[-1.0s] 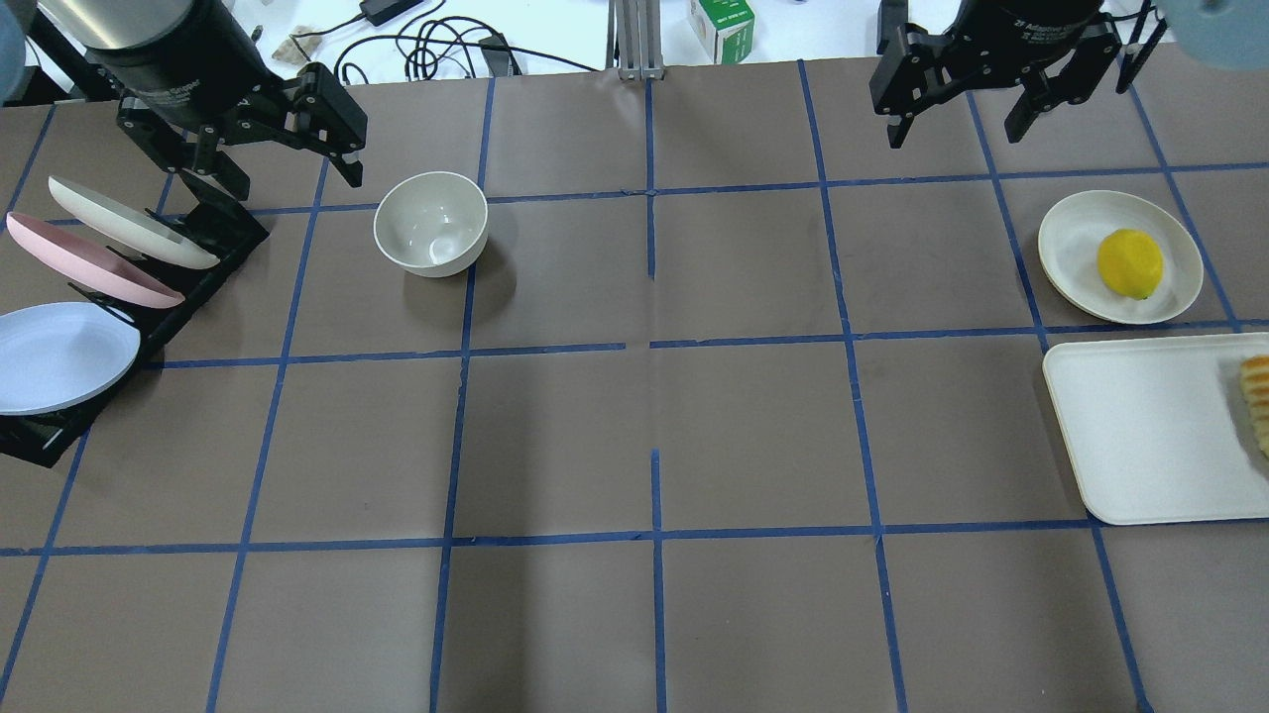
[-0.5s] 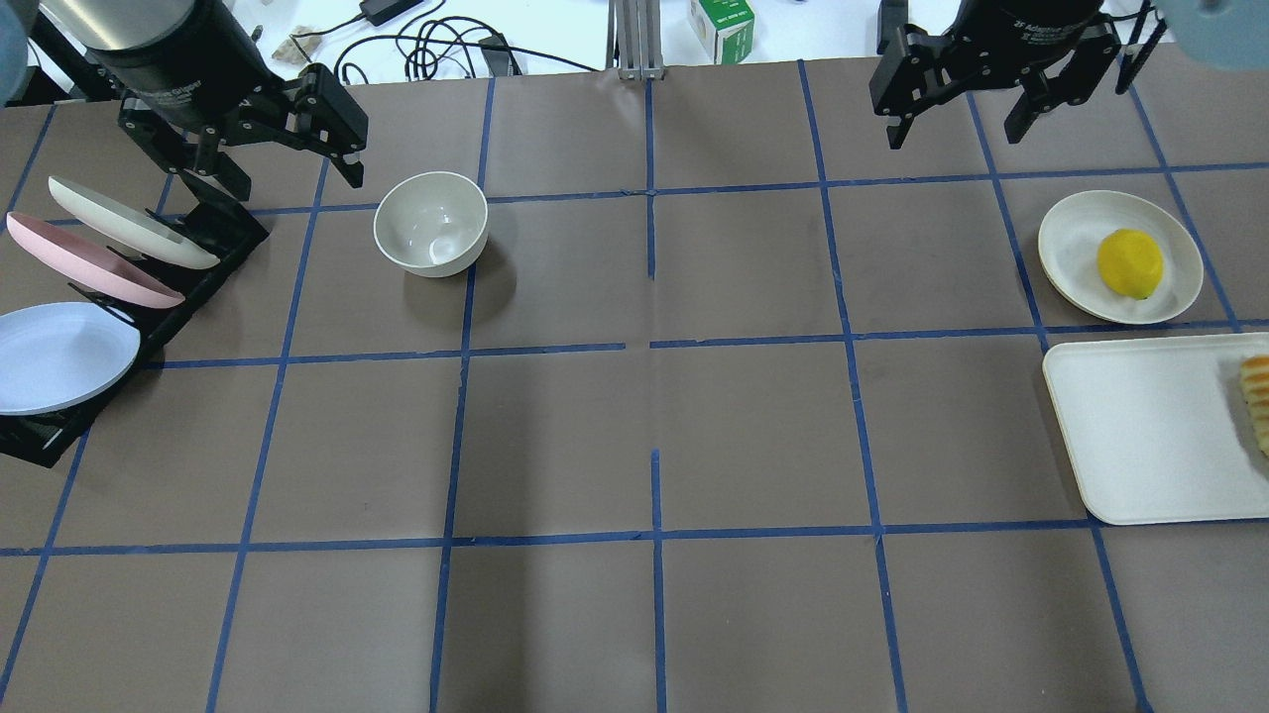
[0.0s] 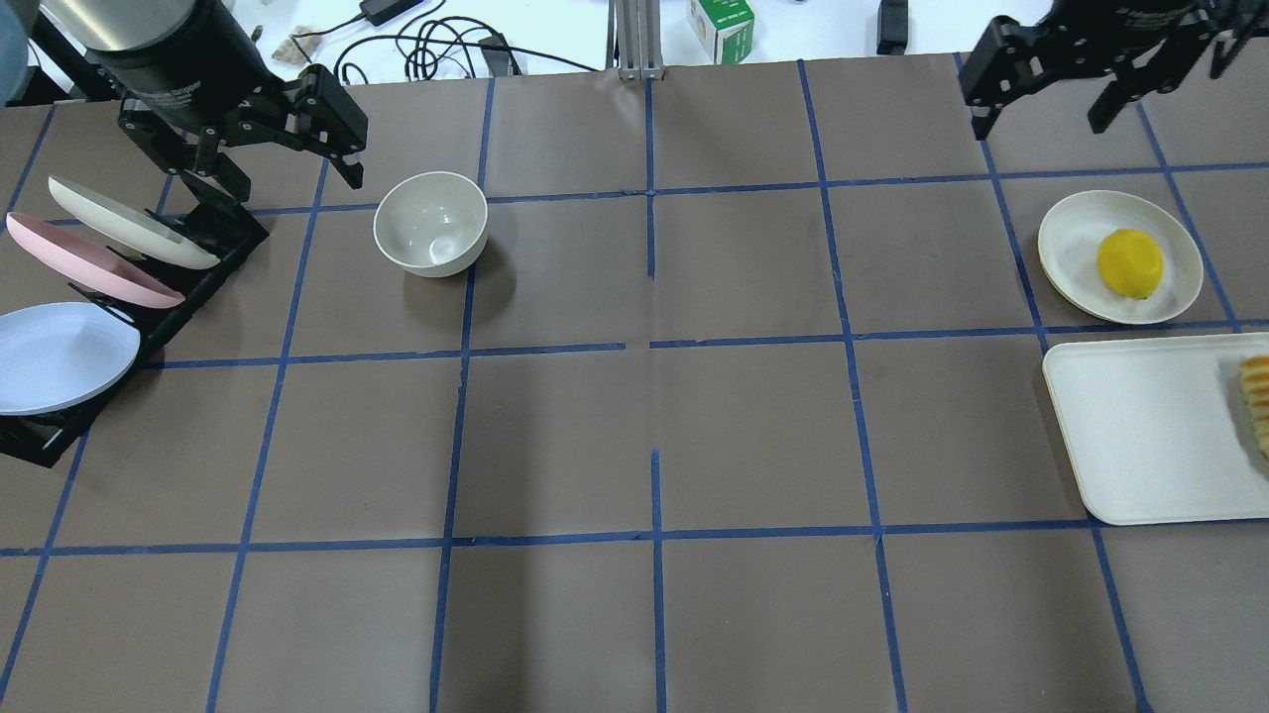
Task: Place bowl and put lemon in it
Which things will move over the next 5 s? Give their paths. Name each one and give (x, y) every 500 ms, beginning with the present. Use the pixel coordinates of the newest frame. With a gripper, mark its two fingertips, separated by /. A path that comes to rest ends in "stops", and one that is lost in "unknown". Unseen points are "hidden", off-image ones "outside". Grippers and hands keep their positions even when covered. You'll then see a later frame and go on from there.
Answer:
white bowl: (430, 224) (430, 224) (430, 224) (430, 224) (430, 224) (430, 224) (433, 222) (455, 217) (542, 227) (604, 274) (640, 301)
yellow lemon: (1130, 263) (1130, 263) (1130, 263) (1130, 263) (1138, 243) (1146, 222) (1130, 201) (1036, 186) (929, 197) (865, 213) (796, 233)
robot's left gripper: (253, 192)/(356, 179) (253, 193)/(356, 180) (256, 192)/(357, 179) (289, 207)/(378, 200) (309, 197)/(379, 195) (343, 218)/(403, 217) (383, 240)/(406, 239) (404, 230)/(404, 230) (520, 259)/(520, 259) (579, 313)/(579, 313) (586, 309)/(587, 309)
robot's right gripper: (984, 132)/(1092, 126) (1160, 168)/(1252, 152) (1177, 231)/(1250, 218) (1106, 271)/(1167, 259) (1103, 275)/(1150, 267) (1117, 251)/(1159, 243) (1100, 206)/(1149, 197) (994, 191)/(1050, 188) (879, 201)/(938, 203) (833, 214)/(891, 216) (764, 233)/(821, 236)

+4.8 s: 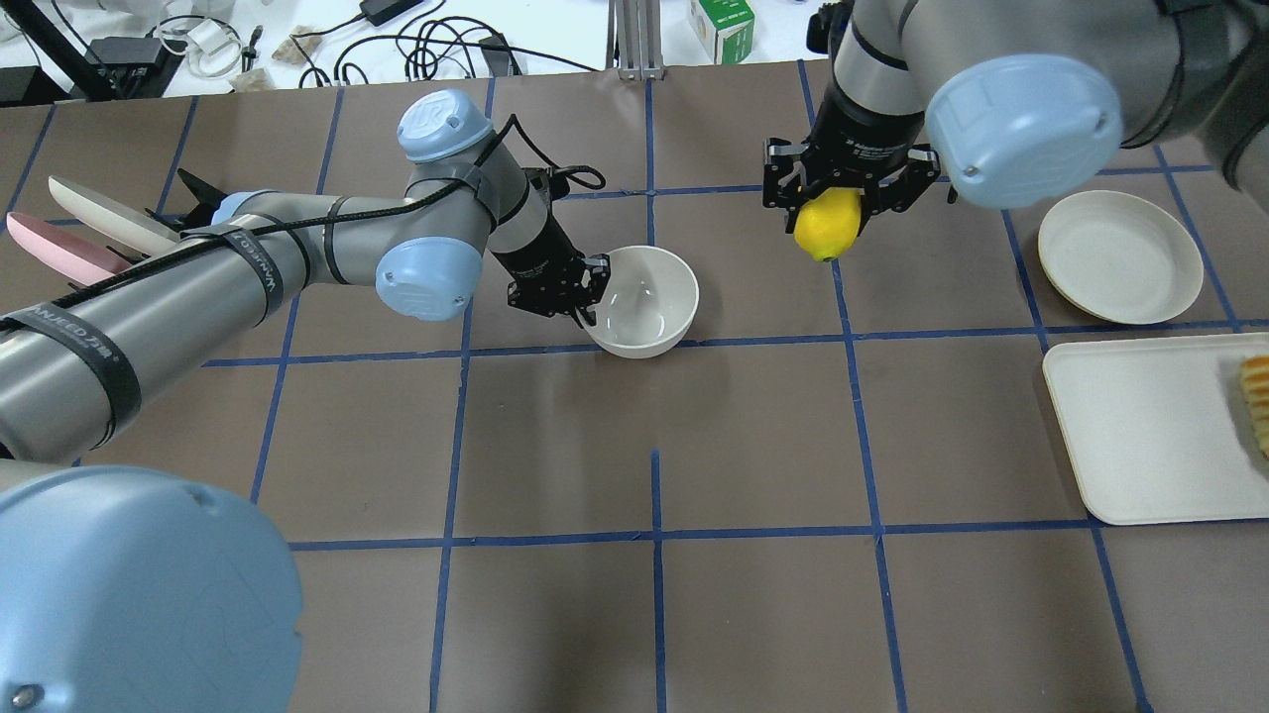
yellow lemon: (827, 222) (751, 249) (677, 275) (633, 294) (635, 311) stops
robot's left gripper: (589, 317)/(589, 317) (537, 275)/(573, 264) (380, 203)/(464, 198) (318, 177)/(415, 175) (308, 183)/(408, 181) (268, 177)/(370, 169) (255, 178)/(358, 169) stops
robot's right gripper: (790, 227)/(849, 230) (729, 244)/(784, 246) (652, 276)/(701, 278) (610, 291)/(655, 290) (616, 310)/(663, 308) (625, 276)/(701, 272) (758, 236)/(856, 241) (829, 236)/(937, 236) stops

